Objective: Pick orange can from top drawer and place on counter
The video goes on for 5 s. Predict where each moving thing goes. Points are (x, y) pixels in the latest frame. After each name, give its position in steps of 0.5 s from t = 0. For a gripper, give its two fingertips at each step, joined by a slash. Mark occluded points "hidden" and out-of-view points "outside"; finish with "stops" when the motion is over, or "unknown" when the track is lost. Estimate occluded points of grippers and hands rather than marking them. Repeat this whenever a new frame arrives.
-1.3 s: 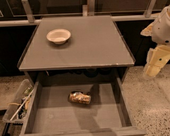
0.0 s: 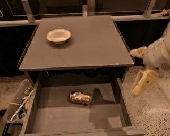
robot gripper: (130, 53)/(133, 96) (127, 55)/(129, 98) (117, 63)/(115, 105) (106, 72)/(102, 111) (99, 78)/(92, 114) (93, 81)/(86, 115) (88, 83)/(82, 114) (86, 86)/(79, 112) (83, 91)/(79, 105) (82, 92)/(79, 105) (85, 90)/(81, 103)

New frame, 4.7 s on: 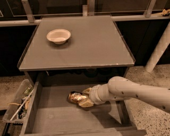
orange can: (79, 98) (82, 94) (86, 88) (89, 79) (88, 66) (87, 55) (87, 46) (92, 43) (98, 43) (98, 45) (98, 47)
robot gripper: (82, 92)/(79, 105) (86, 88)/(82, 101) (89, 81)/(86, 95) (92, 71)/(90, 87) (92, 57)/(90, 74) (91, 47)/(88, 61) (91, 39)/(88, 52) (96, 37)/(93, 48) (102, 39)/(97, 49) (102, 40)/(97, 51) (103, 42)/(97, 53)

